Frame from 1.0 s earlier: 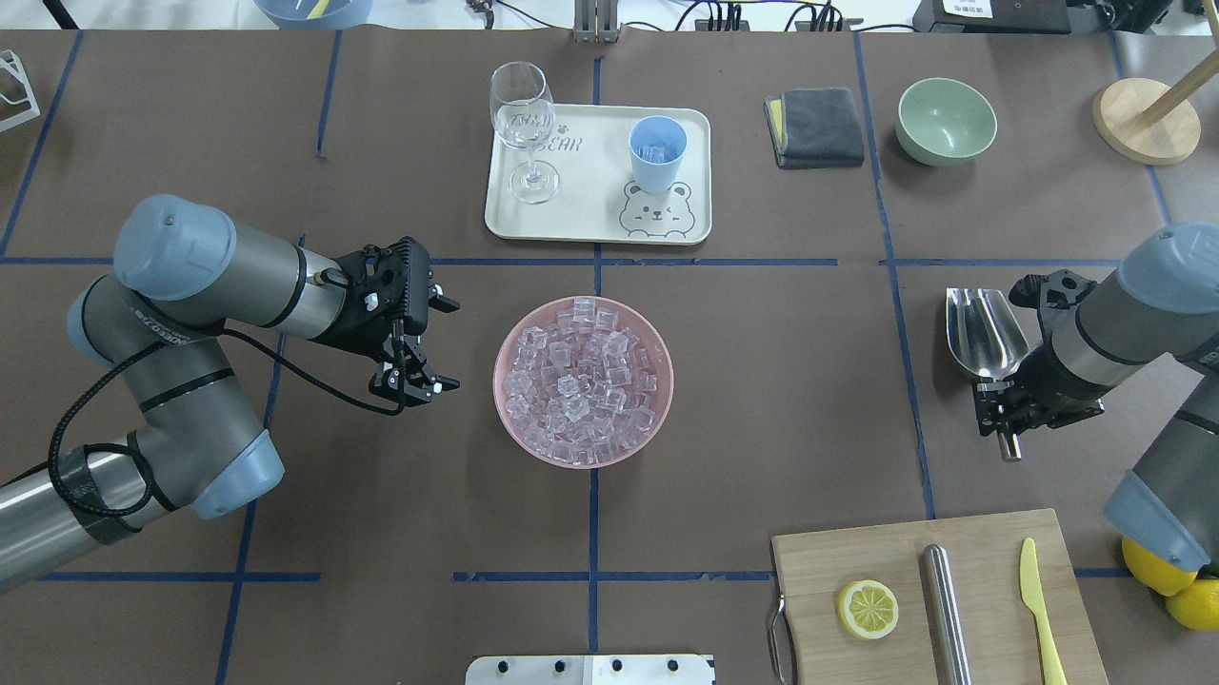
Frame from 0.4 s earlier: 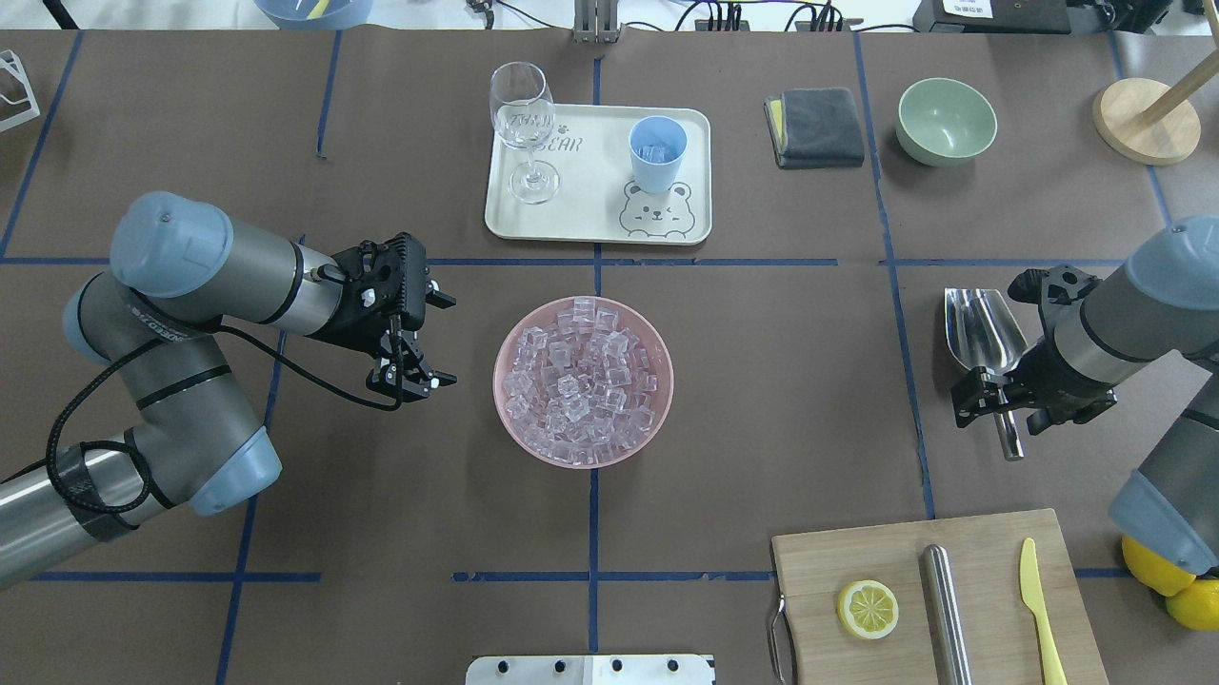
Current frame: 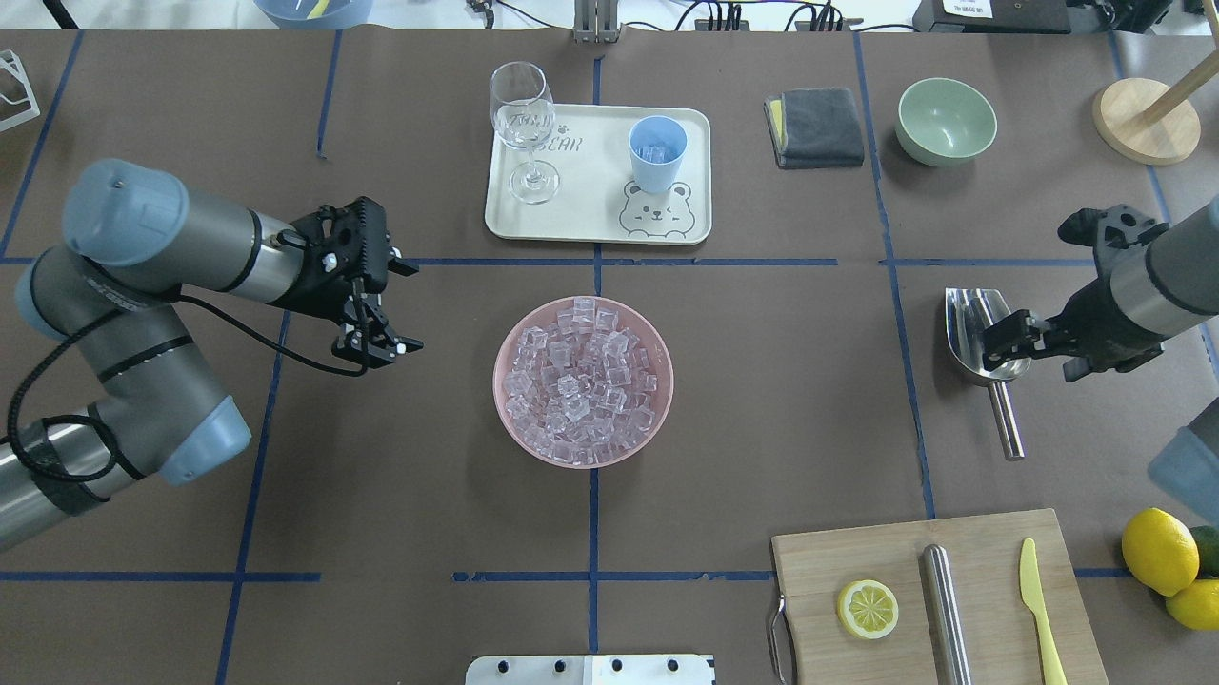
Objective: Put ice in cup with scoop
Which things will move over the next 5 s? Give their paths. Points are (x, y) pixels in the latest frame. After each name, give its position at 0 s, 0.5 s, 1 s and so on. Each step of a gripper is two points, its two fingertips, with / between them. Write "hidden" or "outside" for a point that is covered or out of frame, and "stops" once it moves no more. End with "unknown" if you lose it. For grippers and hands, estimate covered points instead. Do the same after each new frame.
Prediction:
robot's left gripper: (411, 278)/(413, 347) (229, 157)/(236, 230) (14, 64)/(17, 142) outside outside outside outside outside outside outside outside
robot's right gripper: (985, 368)/(1059, 378) (1084, 327)/(1160, 328) (1112, 320)/(1189, 318) (1125, 309)/(1202, 307) (1150, 296)/outside (1169, 271)/outside (1203, 256)/outside outside outside stops

